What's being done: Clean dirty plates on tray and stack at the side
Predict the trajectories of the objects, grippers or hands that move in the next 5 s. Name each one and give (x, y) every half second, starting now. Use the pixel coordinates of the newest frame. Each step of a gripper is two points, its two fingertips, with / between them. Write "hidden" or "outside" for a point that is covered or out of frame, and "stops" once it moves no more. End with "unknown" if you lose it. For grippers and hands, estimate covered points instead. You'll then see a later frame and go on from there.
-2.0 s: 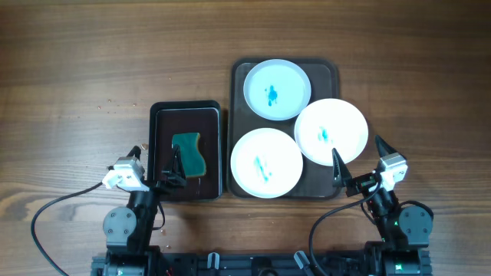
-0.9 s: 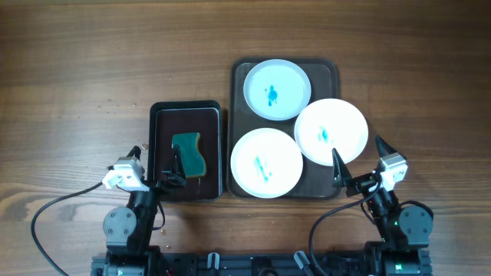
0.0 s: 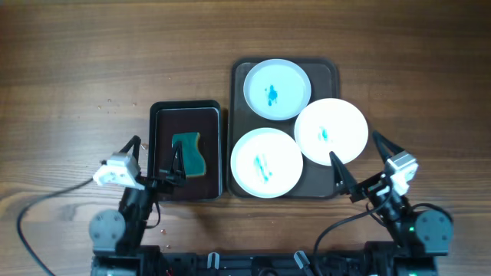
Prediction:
green and yellow sponge: (189, 155) (189, 155) (189, 155) (188, 156) (188, 156) (189, 156) (189, 157) (189, 158) (189, 159) (195, 129) (226, 133)
robot's left gripper: (139, 136)/(177, 140) (147, 115)/(185, 106) (161, 145)/(194, 130) (184, 163)/(196, 158) (178, 159)/(202, 150) (180, 141)/(190, 137) (172, 138)/(196, 132) (177, 152)/(195, 147) (186, 153)/(187, 153) (194, 122)/(194, 122) (221, 124)/(221, 124)
robot's right gripper: (332, 152)/(372, 132) (334, 116)/(371, 110) (315, 126)/(336, 130) (293, 153)/(314, 155) (294, 151)/(315, 154) (294, 151)/(315, 154) (293, 149)/(317, 153) (298, 154)/(325, 158) (298, 174)/(317, 176) (298, 168)/(304, 169) (299, 160)/(299, 160)

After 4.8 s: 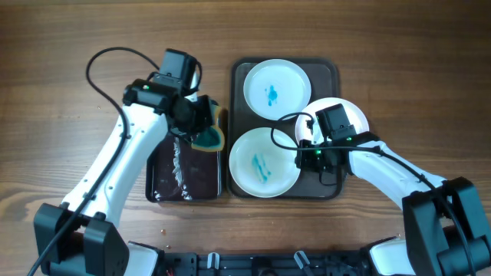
green and yellow sponge: (208, 129) (252, 140) (252, 149) (258, 150) (271, 156) (262, 158) (249, 150) (255, 138) (270, 148) (262, 151) (223, 142)
white plate: (265, 163) (266, 155) (266, 154) (267, 152) (269, 151) (266, 151) (266, 148) (272, 141) (270, 148) (268, 153) (267, 153)
white plate: (332, 131) (334, 130) (334, 130) (336, 129) (338, 128) (338, 128) (339, 128) (343, 126) stops
pale blue plate: (277, 90) (277, 90) (277, 90) (278, 88) (278, 87) (278, 87) (281, 84) (287, 77) stops
robot's left gripper: (208, 123)/(208, 123) (254, 134)/(254, 134) (263, 148)/(263, 148) (257, 141)/(257, 141) (287, 155)/(287, 155) (254, 155)/(254, 155) (233, 145)/(233, 145) (261, 132)/(261, 132) (290, 146)/(290, 146) (259, 154)/(259, 154) (222, 124)/(222, 124)

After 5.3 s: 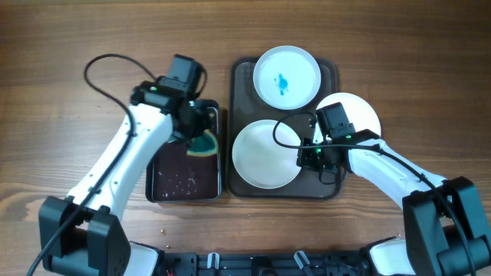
green and yellow sponge: (202, 136) (182, 158) (179, 155) stops
white plate: (267, 154) (271, 158) (262, 128) (206, 128) (196, 124) (196, 126) (198, 122) (195, 117) stops
robot's left gripper: (196, 130)/(196, 130) (171, 153)/(188, 145) (147, 130)/(183, 112) (122, 134)/(159, 113) stops
robot's right gripper: (300, 161)/(300, 161) (304, 164)/(304, 164) (306, 122)/(307, 122) (241, 118)/(241, 118) (233, 113)/(233, 113) (229, 119)/(229, 118) (228, 114)/(228, 114) (223, 107)/(223, 107) stops

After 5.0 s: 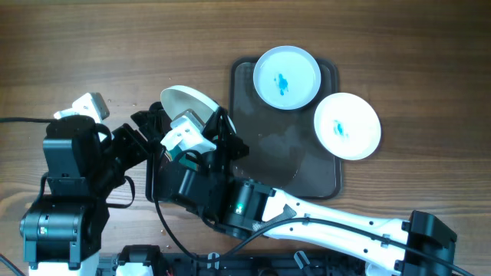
white plate: (197, 117) (206, 121) (245, 97) (396, 79) (419, 122) (419, 123) stops
white plate: (347, 126) (347, 126) (347, 126) (347, 126) (347, 126) (347, 126) (347, 126) (342, 126) (328, 123) (295, 141) (287, 142)
robot's left gripper: (121, 135)/(158, 115) (121, 135)/(158, 115) (121, 136)/(158, 115) (121, 136)/(158, 115) (121, 136)/(158, 115) (121, 136)/(158, 115) (121, 136)/(158, 115) (121, 136)/(158, 115) (121, 136)/(158, 115) (121, 136)/(158, 115) (132, 134)/(168, 115)
robot's right gripper: (220, 109)/(220, 109) (229, 112)/(229, 112) (281, 85)/(281, 85) (435, 110)/(435, 111) (438, 145)/(442, 152) (411, 105)/(425, 116) (365, 108)/(382, 110) (371, 119)/(372, 119) (363, 122)/(363, 122) (318, 156)/(319, 156) (320, 122)/(330, 124)

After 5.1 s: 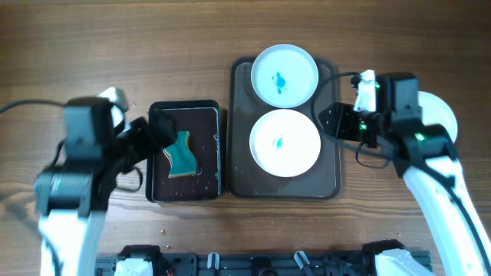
green and yellow sponge: (180, 154) (180, 154) (180, 155) (181, 156) (183, 157) (183, 153) (187, 156) (189, 159) stops
robot's left gripper: (140, 139)/(175, 120) (173, 163)/(192, 154) (182, 169)/(189, 166) (159, 146)/(182, 136) (175, 147)/(177, 146) (164, 146)/(182, 139) (187, 154)/(190, 153) (177, 150)/(197, 144) (189, 161)/(193, 160) (179, 159)/(199, 153) (190, 162)/(192, 162)
robot's right gripper: (319, 115)/(340, 118) (319, 129)/(335, 131) (319, 130)/(334, 131) (320, 131)/(333, 133) (320, 131)/(333, 132) (320, 131)/(333, 132) (320, 131)/(333, 133) (320, 131)/(333, 133) (319, 132)/(334, 134) stops

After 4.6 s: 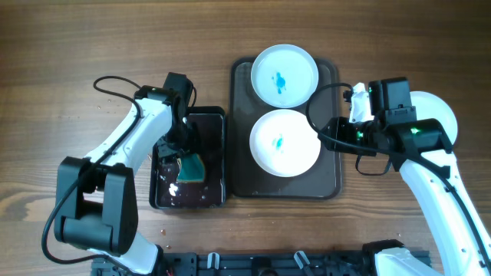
green and yellow sponge: (190, 162) (189, 163) (188, 160) (187, 143) (213, 126) (247, 132) (280, 139) (271, 134) (283, 137) (266, 140) (270, 146)
robot's left gripper: (179, 159)/(198, 154) (191, 162)/(192, 162) (189, 157)/(190, 157) (188, 140)/(189, 140) (217, 122)/(217, 122) (265, 124)/(265, 124) (282, 137)/(282, 137) (266, 133)/(266, 133) (296, 141)/(296, 141) (251, 139)/(251, 139) (271, 139)/(271, 139)
robot's right gripper: (319, 135)/(332, 137) (319, 135)/(332, 137) (320, 136)/(333, 138) (321, 141)/(333, 144) (315, 142)/(320, 143) (313, 142)/(313, 143) (312, 144)/(313, 144) stops

